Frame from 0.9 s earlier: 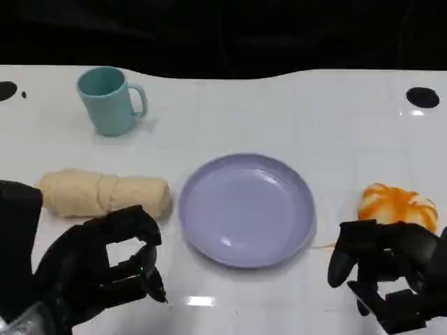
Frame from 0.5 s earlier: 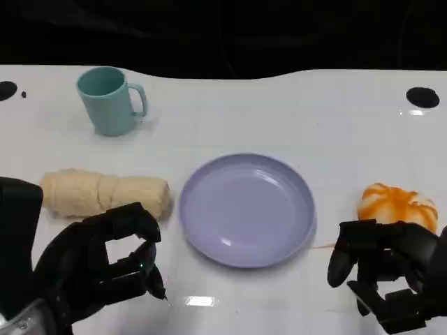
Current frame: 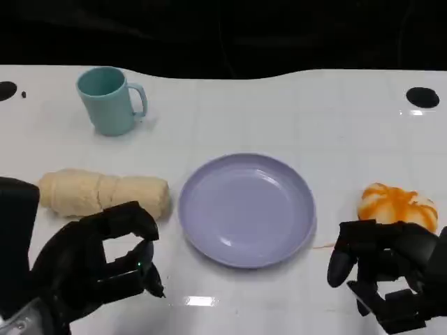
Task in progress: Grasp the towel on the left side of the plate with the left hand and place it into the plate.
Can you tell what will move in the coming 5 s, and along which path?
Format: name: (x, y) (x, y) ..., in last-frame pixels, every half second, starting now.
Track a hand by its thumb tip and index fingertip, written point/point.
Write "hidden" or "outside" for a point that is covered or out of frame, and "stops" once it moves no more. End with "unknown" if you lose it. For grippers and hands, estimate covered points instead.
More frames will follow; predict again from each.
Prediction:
rolled beige towel: (104, 195) (104, 195) (104, 195) (104, 195) (104, 195) (105, 191) (107, 187) (151, 162) (224, 186) (233, 194) (238, 200)
left robot hand: (161, 295)/(155, 239) (146, 269)/(149, 213) (131, 244)/(143, 187) (115, 218)/(138, 161) (110, 218)/(133, 171) (113, 214)/(132, 171) (115, 209)/(132, 171) (163, 188)/(175, 144) (228, 211)/(247, 169) (224, 215)/(254, 164) (223, 217)/(252, 159)

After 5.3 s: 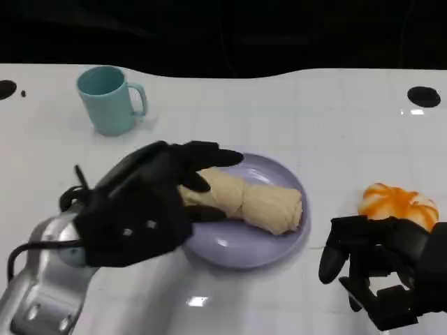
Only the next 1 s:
left robot hand: (224, 215)/(242, 158) (198, 255)/(207, 197) (177, 288)/(178, 228)

